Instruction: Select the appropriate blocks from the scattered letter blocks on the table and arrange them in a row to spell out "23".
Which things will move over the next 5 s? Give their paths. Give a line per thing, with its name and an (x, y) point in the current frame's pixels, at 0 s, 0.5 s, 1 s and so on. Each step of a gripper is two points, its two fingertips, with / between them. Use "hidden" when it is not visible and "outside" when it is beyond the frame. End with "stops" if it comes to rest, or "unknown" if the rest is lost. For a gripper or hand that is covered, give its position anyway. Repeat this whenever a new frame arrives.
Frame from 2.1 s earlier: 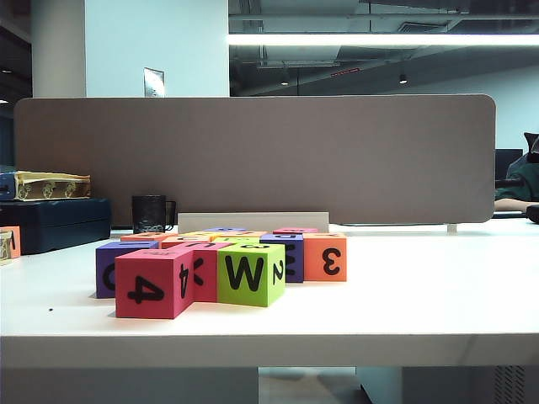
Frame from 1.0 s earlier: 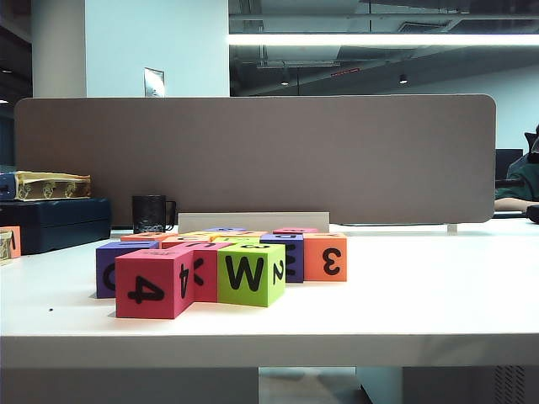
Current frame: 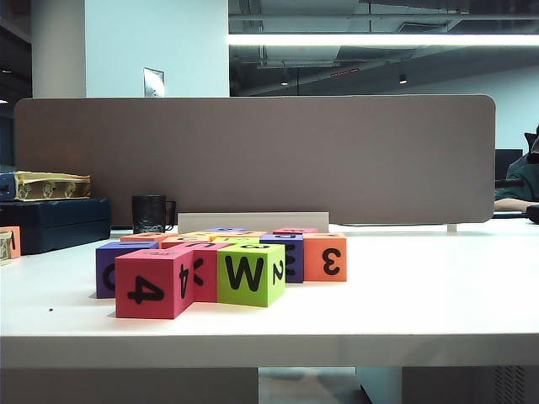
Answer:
robot's left gripper: outside outside outside outside outside outside outside outside outside outside (61, 52)/(62, 51)

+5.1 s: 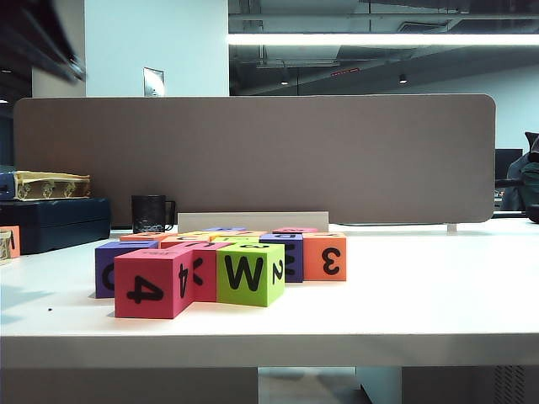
orange block marked 1, F, 2: (145, 256) (145, 256) (145, 256) (145, 256) (145, 256) (145, 256) (145, 256) (144, 256) (142, 255) (144, 253) (157, 219)
orange block marked 2: (185, 261) (185, 261) (185, 261) (185, 261) (185, 261) (185, 261) (186, 258) (186, 252) (183, 245) (181, 243) (188, 259)
robot's left gripper: (77, 80)/(86, 76) (118, 130)/(126, 128) (112, 159)/(164, 148) (125, 197)/(173, 191) (120, 205)/(166, 205) (128, 221)/(174, 219) (130, 230)/(176, 227) (135, 238)/(179, 236) (134, 240)/(172, 239) (138, 238)/(170, 238) (150, 203)/(179, 202)

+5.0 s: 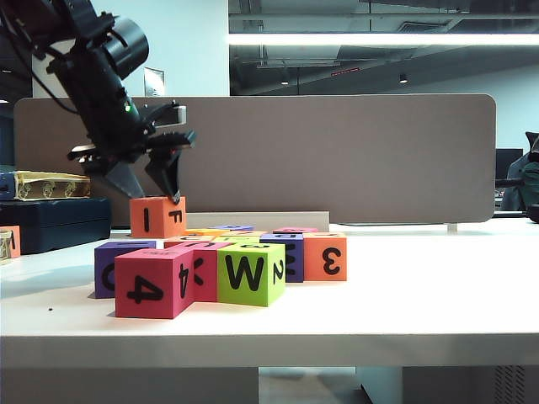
orange block marked 1, F, 2: (158, 217) (198, 186) (250, 194) (291, 211) (331, 228) (320, 258) (332, 274) stops
robot's left gripper: (150, 201)/(180, 200) (177, 174)/(208, 164) (270, 170)/(308, 152) (315, 200)/(360, 188) (310, 217)/(356, 203) (301, 243)/(349, 231) (301, 251)/(360, 236) (305, 181)/(362, 175) (233, 197)/(237, 208) (268, 200)/(253, 211) (268, 236)/(255, 249)

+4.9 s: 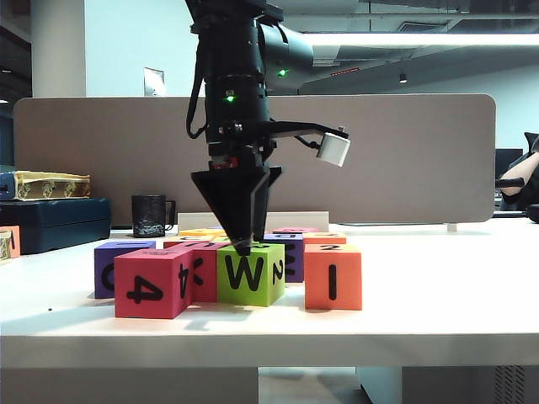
orange block marked 1, F, 2: (334, 277) (334, 277) (334, 277) (334, 277) (334, 277) (334, 277) (334, 277) (334, 277) (322, 276) (294, 274) (294, 274)
green block marked W, 0, 3: (251, 274) (251, 274) (249, 275) (243, 269) (231, 248) (295, 175) (356, 152) (405, 190) (382, 245) (348, 250) (347, 257)
red block marked K, 7: (200, 272) (200, 272) (200, 272) (192, 271) (171, 269) stops
purple block marked G, 9: (125, 269) (125, 269) (125, 269) (124, 269) (117, 269) stops
orange block marked 2: (189, 260) (189, 260) (189, 260) (186, 259) (177, 257) stops
orange block marked 3: (325, 257) (325, 257) (325, 257) (325, 257) (325, 257) (349, 255) (349, 255) (349, 255) (349, 255) hidden hidden
robot's left gripper: (262, 239)/(247, 251) (272, 236)/(260, 249) (275, 250)/(262, 262) (273, 255)/(262, 264) (251, 232)/(245, 247) (296, 152)/(315, 155) (335, 141)/(373, 122) (388, 174)/(434, 159) (366, 228)/(414, 220) (331, 230)/(377, 229) (328, 239)/(376, 237)

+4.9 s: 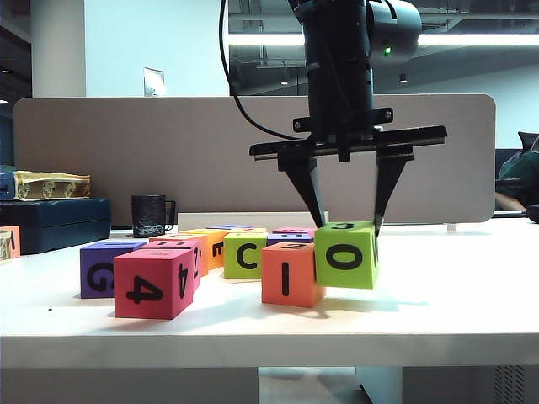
orange block marked 1, F, 2: (294, 274) (290, 274) (281, 274) stops
green block marked W, 0, 3: (347, 254) (347, 275) (338, 277) (339, 278) (334, 278) stops
red block marked 4: (154, 283) (154, 283) (154, 283) (154, 283) (154, 283) (154, 283) (154, 283) (154, 283) (154, 283) (158, 279) (181, 255)
red block marked K, 7: (170, 269) (170, 269) (170, 269) (170, 269) (170, 269) (170, 269) (170, 269) (170, 269) (170, 269) (174, 267) (199, 252)
orange block marked 2: (179, 256) (179, 256) (179, 256) (179, 256) (179, 256) (179, 256) (179, 256) (179, 256) (179, 256) (182, 254) (205, 245)
yellow block: (204, 250) (204, 250) (204, 250) (204, 250) (204, 250) (204, 250) (204, 250) (204, 250) (204, 250) (206, 249) (220, 242)
blue-violet block: (229, 243) (229, 243) (229, 243) (229, 243) (229, 243) (229, 243) (229, 243) (229, 243) (229, 243) (231, 243) (244, 239)
robot's left gripper: (328, 235)/(376, 233) (330, 253)/(378, 252) (320, 253)/(388, 253) (317, 249)/(383, 251) (290, 180)/(345, 184) (230, 153)/(250, 158) (228, 148)/(229, 149) (182, 196)/(183, 196) (132, 225)/(133, 224) (138, 287)/(139, 287) (176, 260)/(177, 260)

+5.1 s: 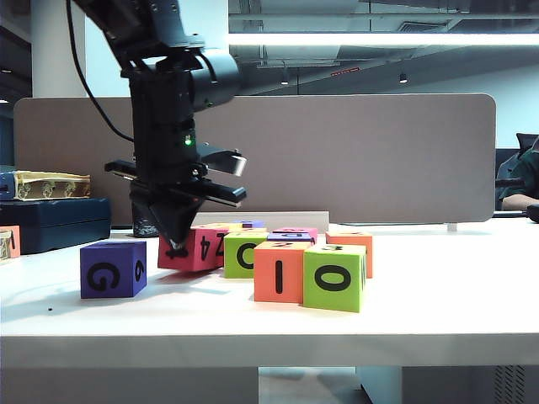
purple block marked G, 9: (114, 269) (114, 269) (109, 263) (121, 257) (135, 261) (132, 263) (123, 259) (109, 256) (96, 255) stops
robot's left gripper: (180, 250)/(181, 250) (178, 189)/(179, 189) (130, 267)/(131, 267) (105, 237)/(106, 238) (165, 194)/(166, 194) (198, 205)/(199, 205) (153, 252)/(154, 252) (114, 239)/(115, 239) (124, 229)/(124, 229) (218, 189)/(219, 189) (310, 209)/(311, 208)

